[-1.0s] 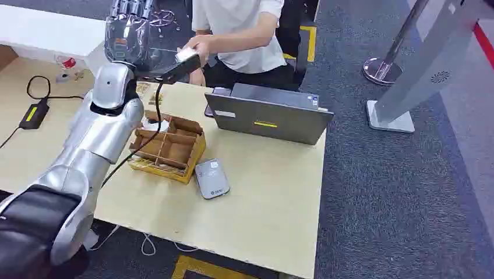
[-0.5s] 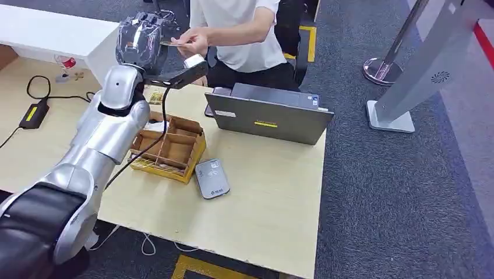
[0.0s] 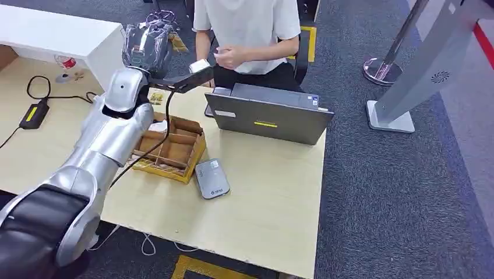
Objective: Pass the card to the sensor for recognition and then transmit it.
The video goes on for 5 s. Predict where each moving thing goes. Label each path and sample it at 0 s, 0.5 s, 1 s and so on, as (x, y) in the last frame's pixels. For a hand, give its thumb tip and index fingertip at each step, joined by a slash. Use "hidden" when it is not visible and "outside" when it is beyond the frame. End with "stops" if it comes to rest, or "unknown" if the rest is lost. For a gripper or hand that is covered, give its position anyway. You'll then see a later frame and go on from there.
yellow picture card: (177, 42) (232, 109) (228, 139) (226, 162) (230, 164) (224, 128) (191, 60) hidden hidden (185, 99) (186, 99)
five-fingered robot hand: (171, 45)/(173, 31) (225, 110)/(225, 99) (225, 141)/(228, 130) (225, 163)/(230, 152) (229, 165)/(235, 155) (221, 130)/(227, 120) (187, 64)/(189, 51) (187, 60)/(188, 22) (202, 123)/(207, 75) (199, 165)/(214, 124) (193, 180)/(213, 145)
human hand on the left: (213, 81)/(211, 88) (252, 75)/(254, 81) (246, 72)/(246, 79) (235, 78)/(231, 85) (230, 80)/(226, 87) (229, 80)/(226, 87) (228, 81)/(224, 88) stops
human hand on the right: (215, 55)/(218, 49) (244, 63)/(244, 70) (235, 58)/(233, 66) (223, 62)/(220, 70) (219, 63)/(216, 70) (209, 53)/(209, 58) (188, 40)/(185, 44) (186, 63)/(181, 70) (189, 84)/(183, 95) stops

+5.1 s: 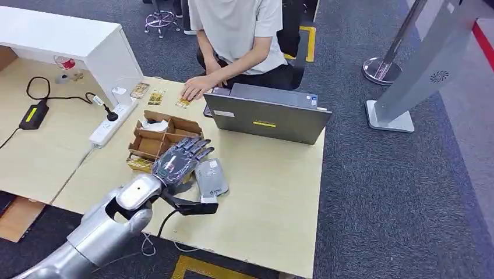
yellow picture card: (142, 163) (142, 163) (142, 163) hidden hidden hidden hidden hidden (167, 146) (163, 104) (158, 61)
five-fingered robot hand: (192, 183)/(213, 149) (192, 206)/(214, 170) (177, 187)/(188, 151) (167, 179)/(175, 141) (163, 177)/(170, 139) (161, 176)/(168, 139) (162, 173)/(168, 147) (163, 169)/(167, 154) (161, 150)/(165, 141) (158, 108)/(161, 97) (154, 66)/(157, 53)
human hand on the right: (185, 86)/(181, 96) (183, 82)/(181, 96) (184, 83)/(181, 96) (184, 83)/(181, 96) (184, 83)/(181, 96) (184, 83)/(181, 96) (184, 83)/(181, 96) (184, 83)/(181, 96) (182, 77)/(177, 88) (175, 61)/(169, 70) (168, 45)/(161, 51)

